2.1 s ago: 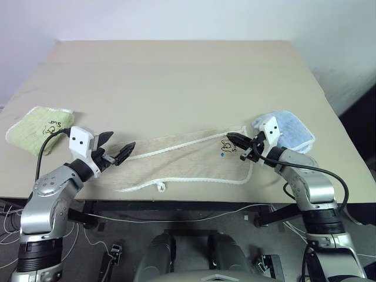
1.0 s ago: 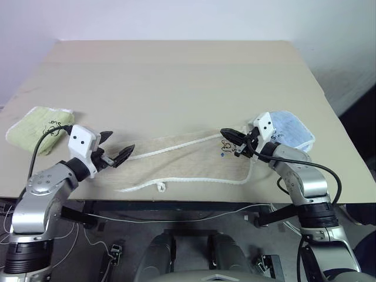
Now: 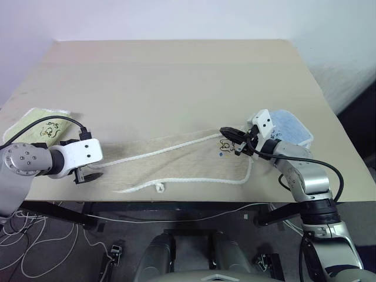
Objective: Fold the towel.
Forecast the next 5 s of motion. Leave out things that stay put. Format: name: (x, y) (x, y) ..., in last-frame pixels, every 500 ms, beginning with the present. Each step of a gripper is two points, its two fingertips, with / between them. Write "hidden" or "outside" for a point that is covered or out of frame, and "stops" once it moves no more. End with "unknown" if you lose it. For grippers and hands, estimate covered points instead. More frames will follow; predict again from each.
beige towel with white trim: (173, 161) (173, 161) (172, 161) (172, 161) (171, 161) (171, 160) (171, 160) (171, 160) (170, 116) (169, 69) (168, 138)
left gripper: (101, 152)/(103, 173) (96, 154)/(98, 170) (98, 158)/(99, 165) (98, 154)/(99, 156) (96, 144)/(97, 147) (96, 141)/(97, 143) (95, 140)/(96, 142) (95, 141)/(96, 143) (79, 100)/(80, 102) (62, 55)/(63, 59) (75, 159)/(76, 162)
right gripper: (221, 127)/(220, 130) (221, 127)/(220, 130) (221, 126)/(220, 129) (224, 123)/(222, 129) (233, 117)/(228, 132) (235, 120)/(231, 137) (236, 120)/(234, 133) (233, 127)/(234, 129) (252, 88)/(252, 92) (272, 47)/(271, 51) (260, 143)/(260, 147)

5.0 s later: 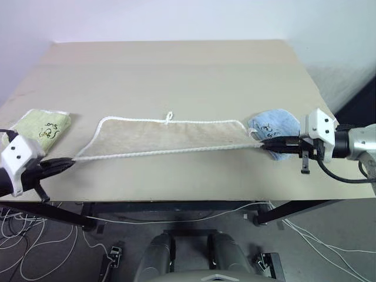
beige towel with white trim: (168, 137) (170, 155) (171, 153) (173, 149) (173, 146) (173, 146) (173, 146) (173, 146) (173, 146) (187, 142) (182, 142)
left gripper: (75, 159)/(76, 162) (80, 161)/(80, 164) (88, 143)/(91, 147) (95, 132)/(101, 139) (105, 127)/(115, 138) (131, 132)/(143, 147) (156, 137)/(168, 156) (159, 138)/(171, 158) (161, 140)/(173, 159) (162, 140)/(174, 160) (165, 141)/(177, 160)
right gripper: (260, 142)/(260, 146) (256, 156)/(256, 160) (252, 145)/(252, 151) (248, 135)/(247, 145) (246, 133)/(243, 147) (239, 151)/(238, 158) (234, 160)/(236, 165) (238, 154)/(240, 160) (242, 151)/(243, 156) (260, 138)/(261, 141) (232, 131)/(233, 134)

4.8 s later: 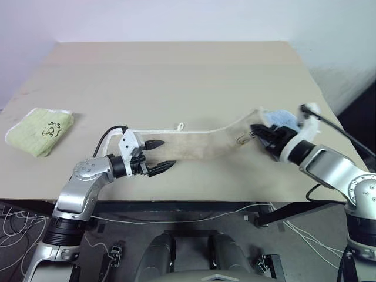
beige towel with white trim: (187, 142) (171, 143) (164, 145) (176, 142) (200, 141) (190, 143) (176, 146) (173, 146) stops
left gripper: (164, 142)/(176, 161) (167, 139)/(179, 158) (165, 143)/(178, 161) (165, 143)/(178, 161) (170, 141)/(182, 160) (172, 141)/(184, 159) (173, 141)/(185, 160) (171, 143)/(183, 161) (163, 141)/(176, 159) (153, 139)/(167, 155) (145, 142)/(160, 157)
right gripper: (250, 125)/(251, 129) (195, 142)/(196, 144) (182, 147)/(183, 149) (222, 124)/(223, 127) (265, 123)/(266, 125) (226, 136)/(227, 138) (185, 151)/(187, 153) (186, 151)/(187, 153) (208, 141)/(208, 144) (217, 135)/(217, 138) (195, 138)/(195, 140)

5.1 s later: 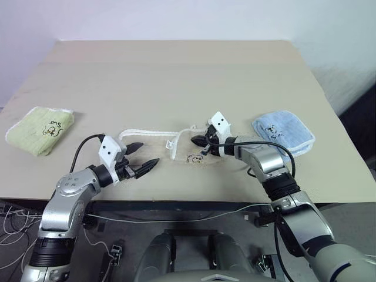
beige towel with white trim: (172, 146) (172, 146) (174, 146) (176, 146) (174, 145) (157, 139) (150, 133) (156, 142) stops
left gripper: (143, 143)/(159, 158) (123, 150)/(143, 153) (122, 155)/(135, 155) (128, 153)/(132, 155) (129, 145)/(129, 148) (116, 121)/(117, 124) (135, 105)/(137, 107) (168, 160)/(169, 162) (163, 154)/(170, 162) (156, 147)/(161, 153) (149, 141)/(152, 145)
right gripper: (191, 138)/(191, 140) (194, 112)/(193, 115) (199, 109)/(199, 112) (203, 110)/(202, 112) (206, 112)/(205, 114) (209, 113)/(209, 115) (212, 114)/(211, 116) (214, 114)/(213, 116) (213, 114)/(212, 116) (199, 123)/(199, 125) (186, 132)/(185, 134)

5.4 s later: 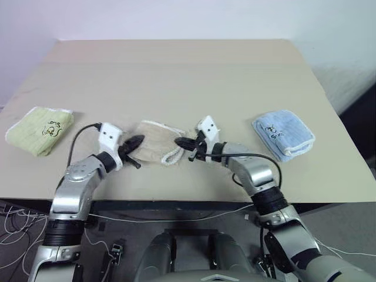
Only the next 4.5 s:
beige towel with white trim: (154, 143) (153, 143) (155, 142) (160, 135) (166, 129) (256, 94) (291, 115) (291, 117) (289, 118) (295, 119)
left gripper: (143, 135)/(145, 137) (123, 131)/(124, 133) (117, 136)/(119, 139) (120, 137)/(121, 140) (123, 138)/(124, 140) (139, 139)/(140, 141) (155, 138)/(156, 140) (158, 140)/(159, 142) (159, 139)/(161, 142) (143, 137)/(145, 139)
right gripper: (175, 139)/(175, 142) (178, 138)/(180, 142) (172, 141)/(177, 146) (175, 133)/(179, 137) (179, 125)/(181, 128) (264, 92)/(266, 96) (302, 116)/(302, 122) (307, 114)/(308, 128) (303, 97)/(311, 113) (246, 113)/(231, 127)

